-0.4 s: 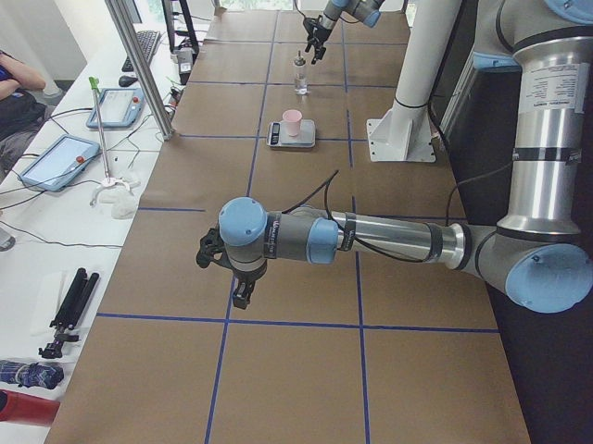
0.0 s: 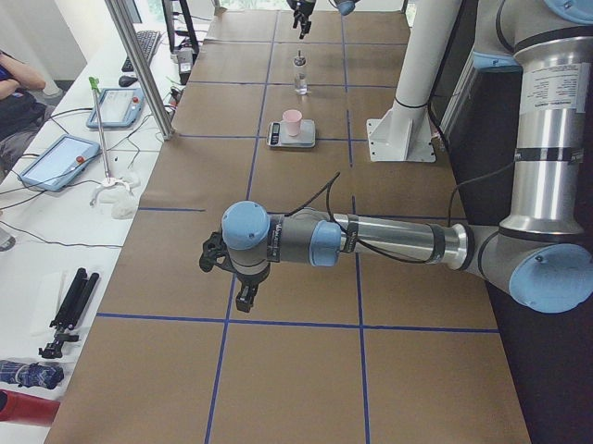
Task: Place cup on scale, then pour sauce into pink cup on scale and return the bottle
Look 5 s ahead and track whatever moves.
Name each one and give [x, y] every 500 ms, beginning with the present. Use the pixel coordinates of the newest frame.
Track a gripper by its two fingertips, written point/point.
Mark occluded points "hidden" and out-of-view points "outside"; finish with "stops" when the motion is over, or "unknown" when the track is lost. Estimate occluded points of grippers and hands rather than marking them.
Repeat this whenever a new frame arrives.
robot's left gripper: [249, 303]/[261, 270] [253, 318]/[265, 286] [261, 330]/[277, 299] [267, 332]/[279, 299] stops
robot's right gripper: [299, 50]/[293, 39] [289, 28]/[285, 20] [287, 13]/[284, 6] [293, 13]/[291, 6] stops

